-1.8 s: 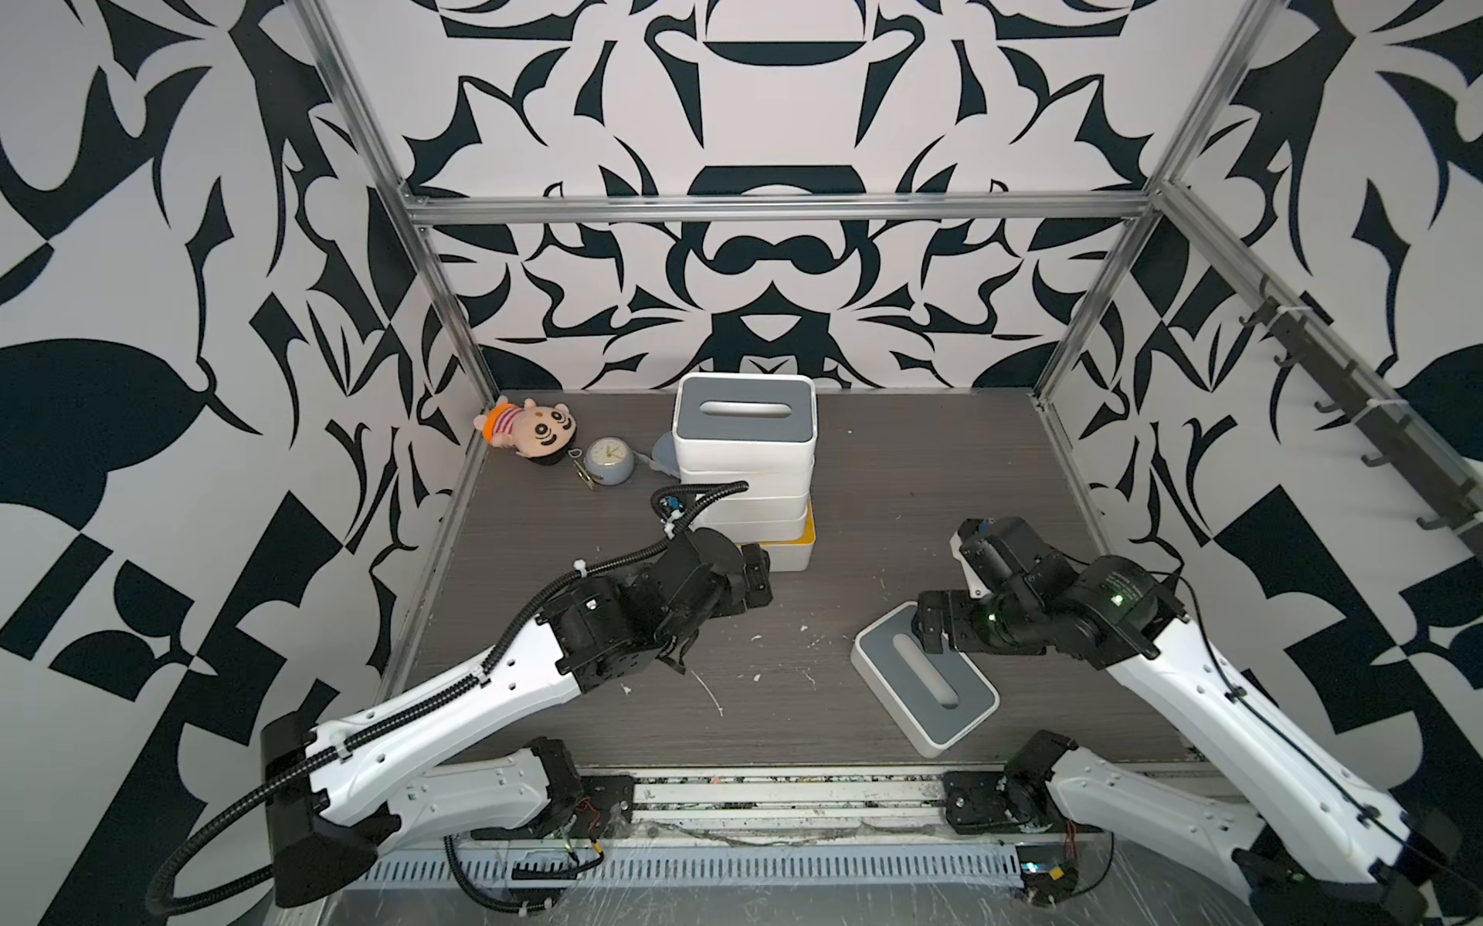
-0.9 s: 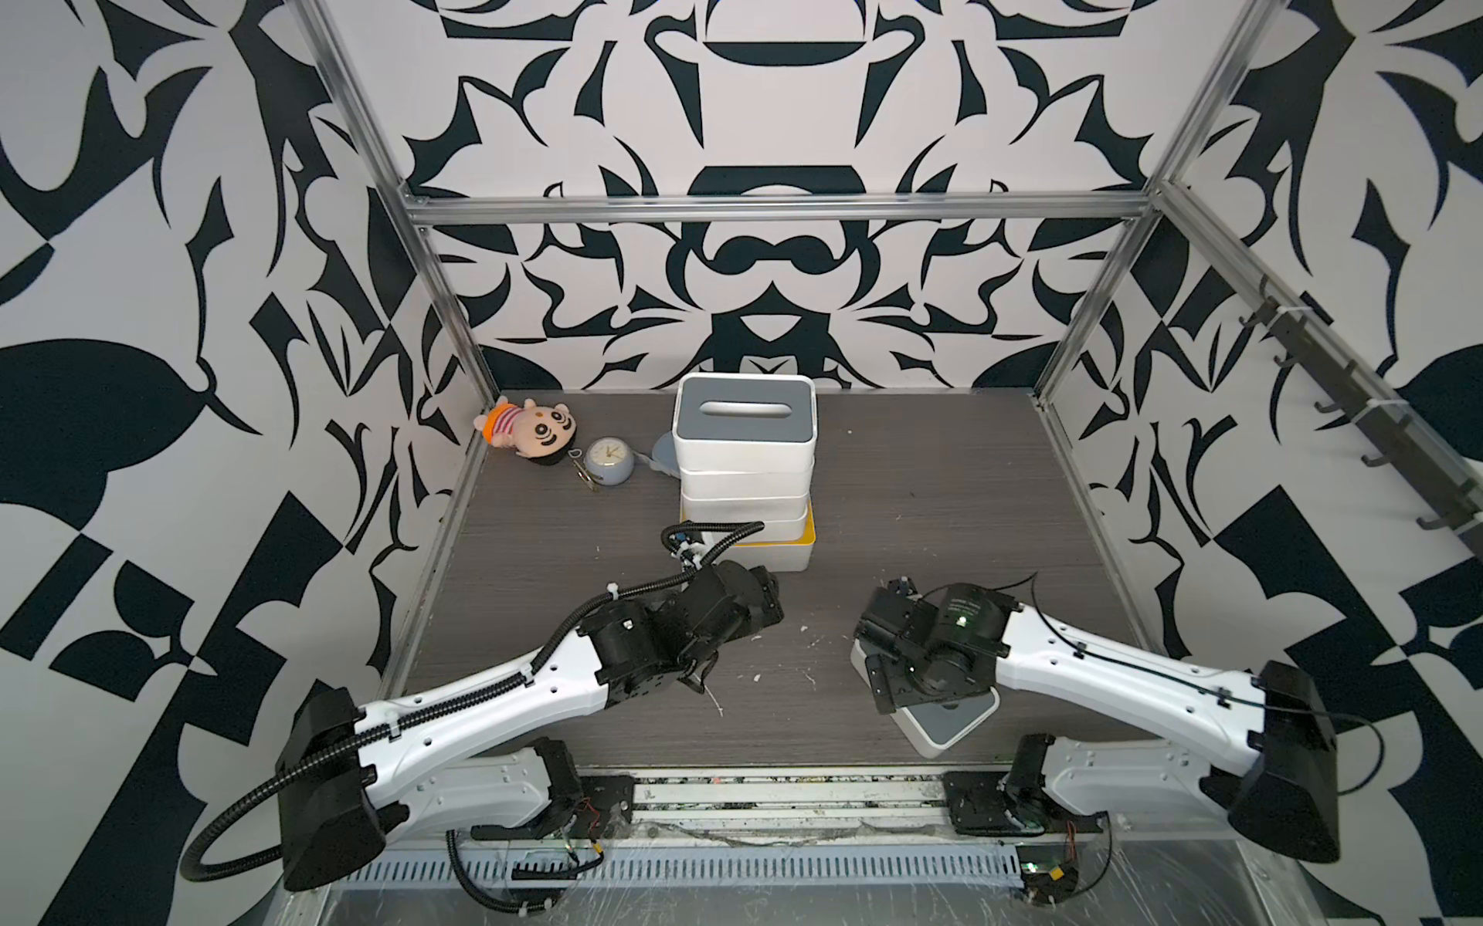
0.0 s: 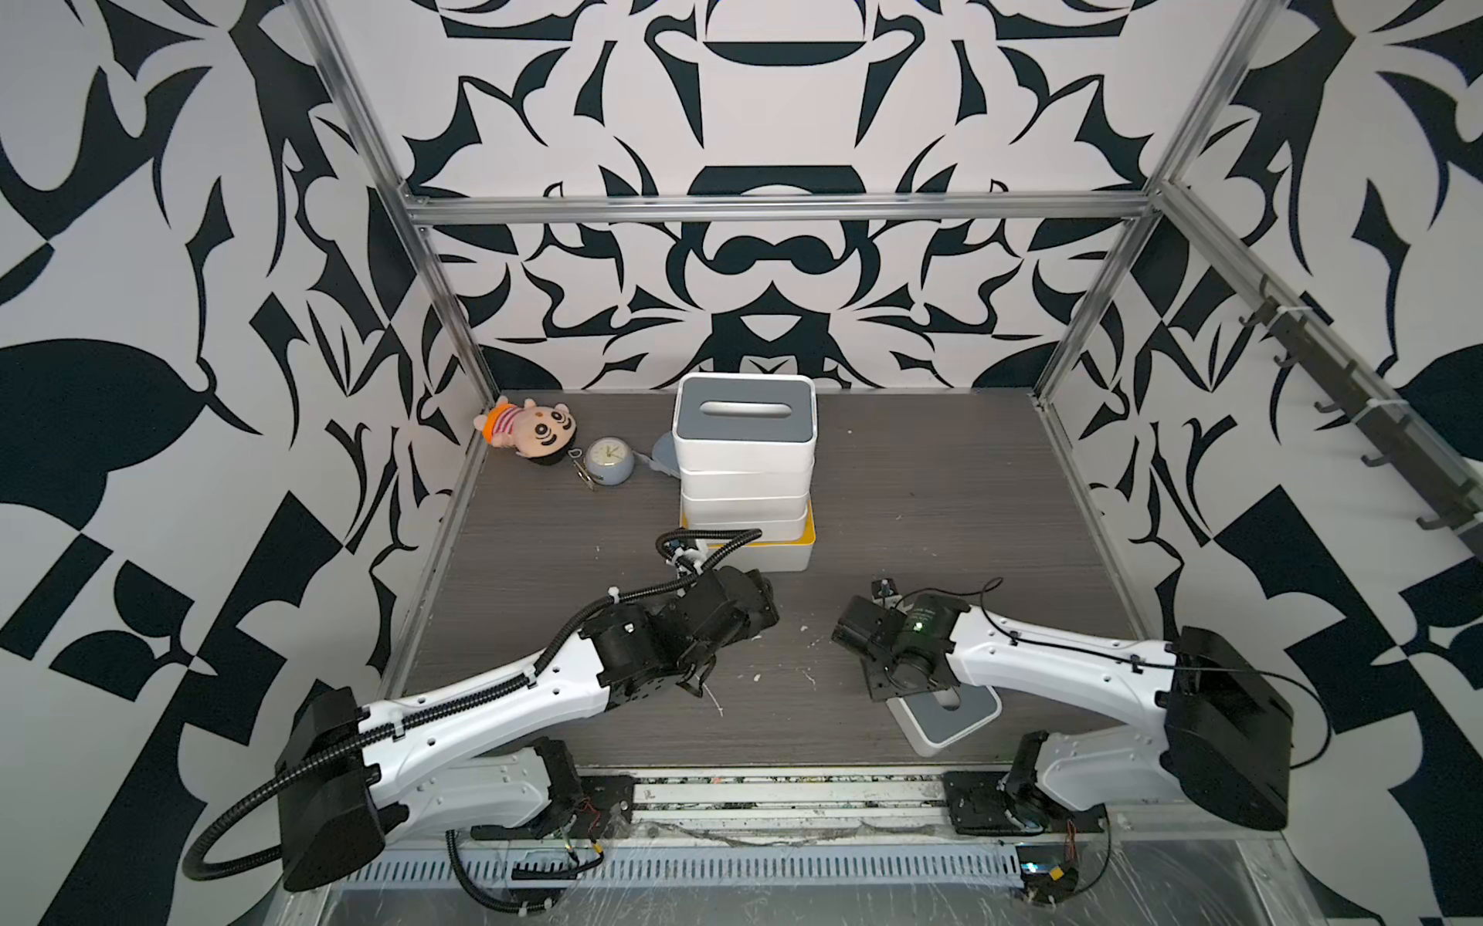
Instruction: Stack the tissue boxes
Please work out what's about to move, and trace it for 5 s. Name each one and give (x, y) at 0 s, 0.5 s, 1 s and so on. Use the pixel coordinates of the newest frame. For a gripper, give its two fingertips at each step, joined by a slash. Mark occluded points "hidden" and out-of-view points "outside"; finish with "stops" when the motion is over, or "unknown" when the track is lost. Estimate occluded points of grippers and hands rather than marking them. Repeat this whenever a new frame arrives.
white tissue box with grey lid: (929, 678) (927, 681) (922, 669) (910, 656) (883, 646) (881, 639) (881, 639) (890, 639) (892, 609) (913, 574) (918, 458)
robot's left gripper: (710, 609)/(769, 586) (711, 610)/(769, 586) (711, 611)/(769, 585) (721, 613)/(775, 585) (766, 612)/(817, 587) (797, 609)/(844, 592) (814, 604)/(847, 594) (823, 602)/(854, 594) (827, 578)/(860, 570) (840, 542)/(874, 533) (835, 443)/(866, 423)
robot's right gripper: (872, 680)/(911, 675) (871, 676)/(901, 671) (869, 665)/(899, 660) (856, 652)/(885, 643) (832, 642)/(859, 630) (826, 637)/(852, 623) (827, 638)/(852, 623) (838, 641)/(865, 625) (869, 644)/(902, 621) (933, 618)/(974, 603) (918, 570)/(973, 560)

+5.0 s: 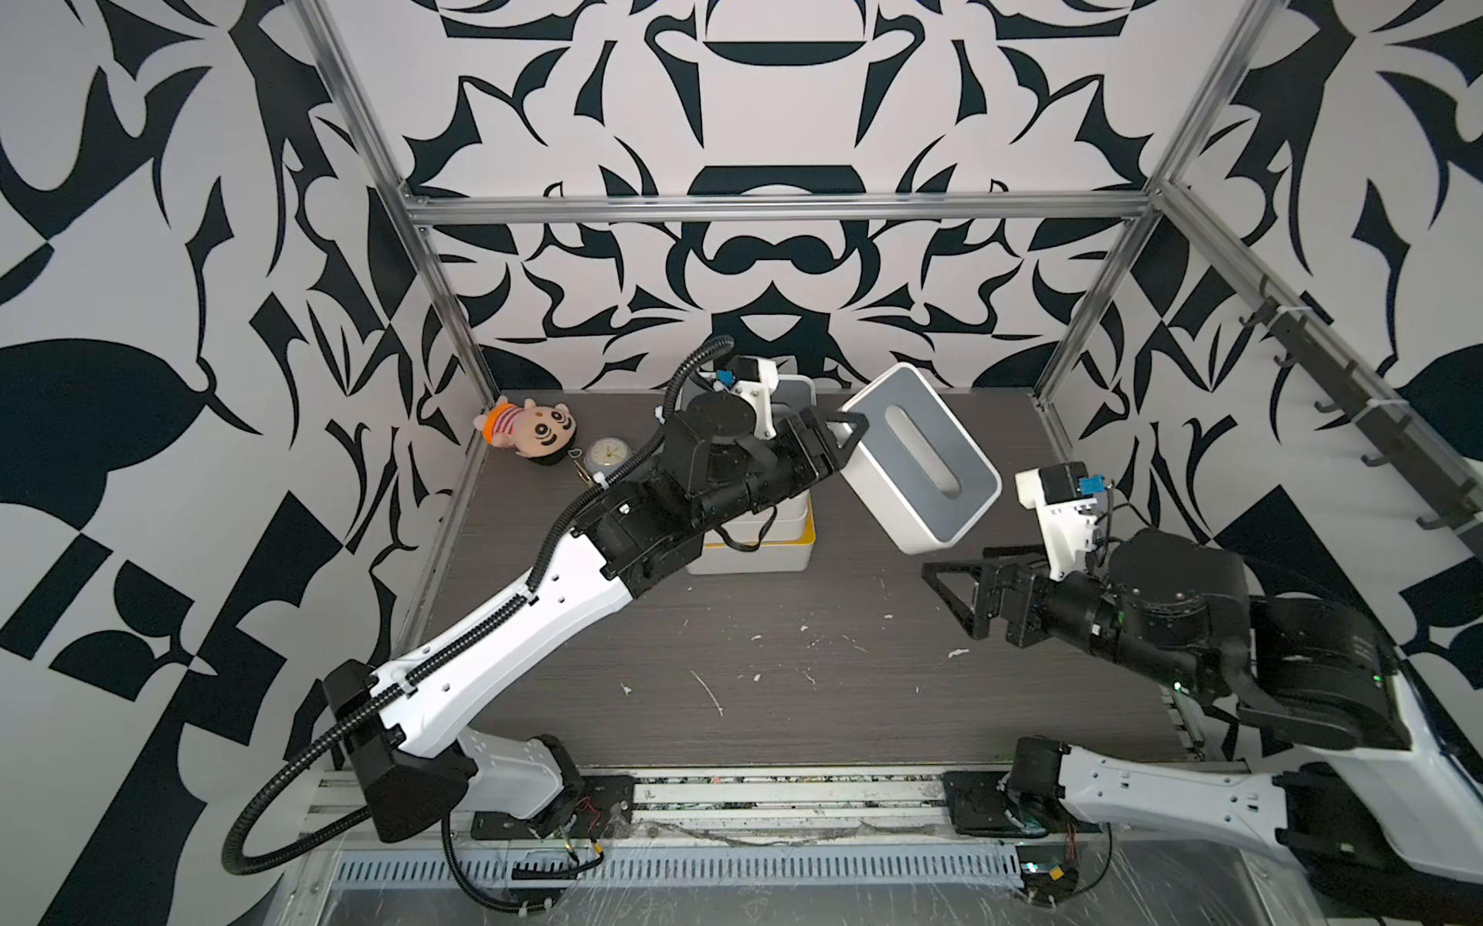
white tissue box with grey lid: (918, 458) (831, 377) (791, 346) (784, 336) (786, 337) (787, 343) (788, 357) (768, 368) (755, 374) stops
robot's left gripper: (835, 443)/(866, 423) (758, 380)/(776, 348) (718, 369)/(724, 332) (720, 368)/(721, 330) (721, 368)/(722, 330) (715, 377)/(721, 328) (654, 404)/(680, 348) (619, 386)/(662, 340) (637, 393)/(684, 353) (641, 394)/(687, 354) (658, 387)/(702, 350)
robot's right gripper: (918, 570)/(973, 560) (860, 502)/(913, 499) (856, 393)/(864, 429) (852, 349)/(842, 391) (856, 341)/(844, 370) (858, 346)/(847, 377) (859, 354)/(851, 386) (833, 358)/(830, 391) (811, 359)/(811, 392) (802, 363)/(803, 395) (801, 367)/(803, 398)

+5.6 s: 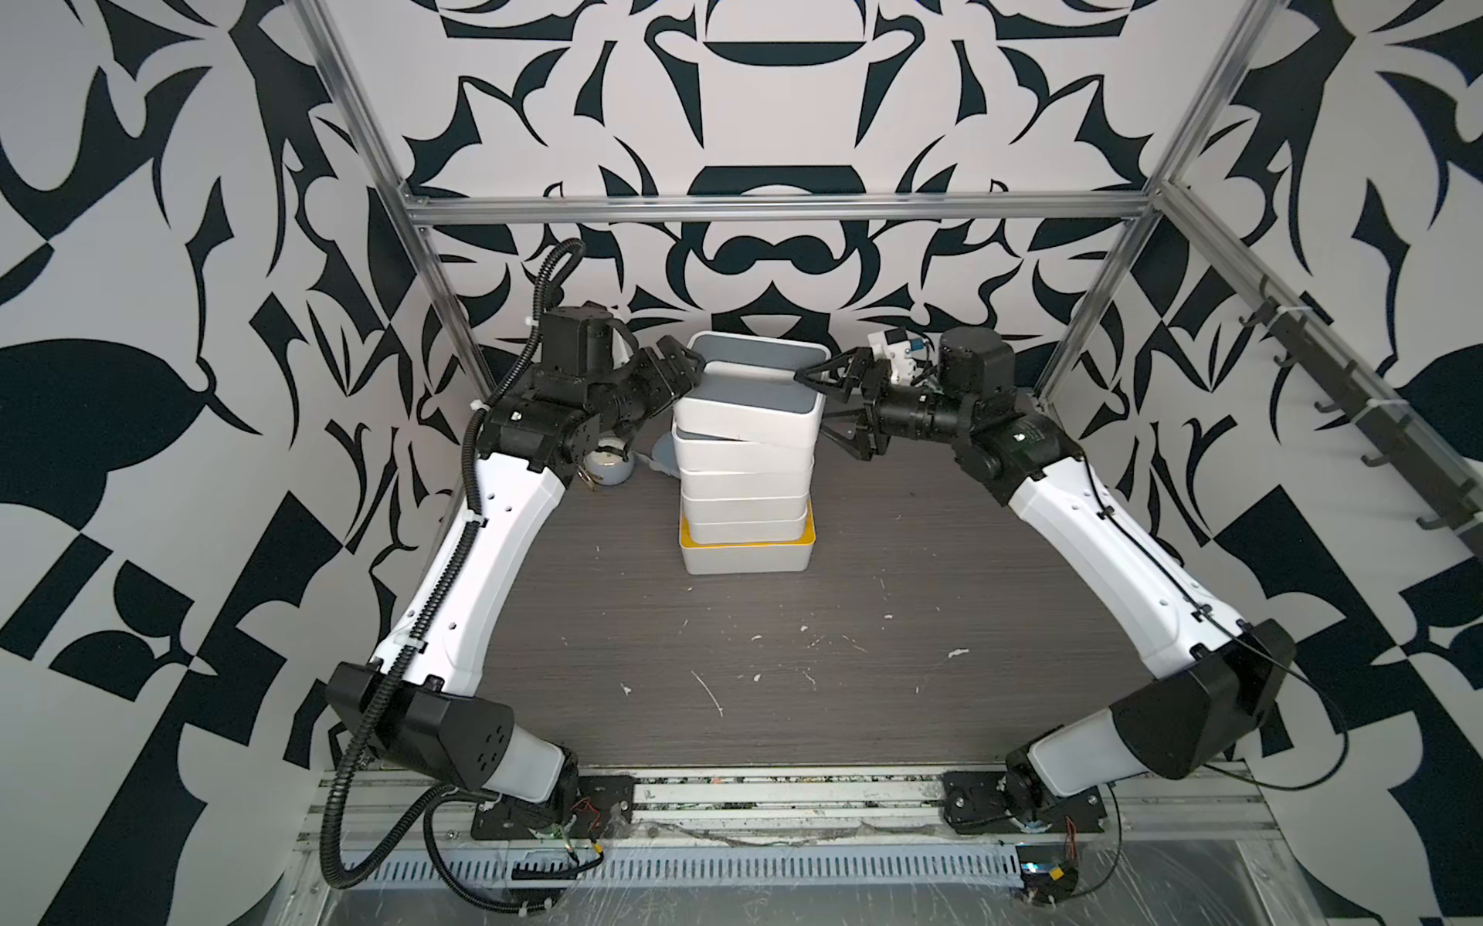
robot's left gripper: (655, 395)/(700, 361) (656, 394)/(701, 360) (671, 387)/(714, 355) (675, 385)/(718, 354) (677, 396)/(721, 367) (652, 398)/(703, 367) (541, 490)/(603, 452) (503, 546)/(563, 515) (533, 542)/(593, 531) (525, 532)/(583, 519) (529, 532)/(586, 519)
robot's right gripper: (803, 376)/(815, 418) (818, 381)/(836, 422) (807, 359)/(830, 396) (804, 353)/(827, 389) (802, 354)/(826, 389) (807, 360)/(833, 392) (942, 447)/(993, 475) (971, 546)/(1034, 562) (944, 532)/(1001, 538) stops

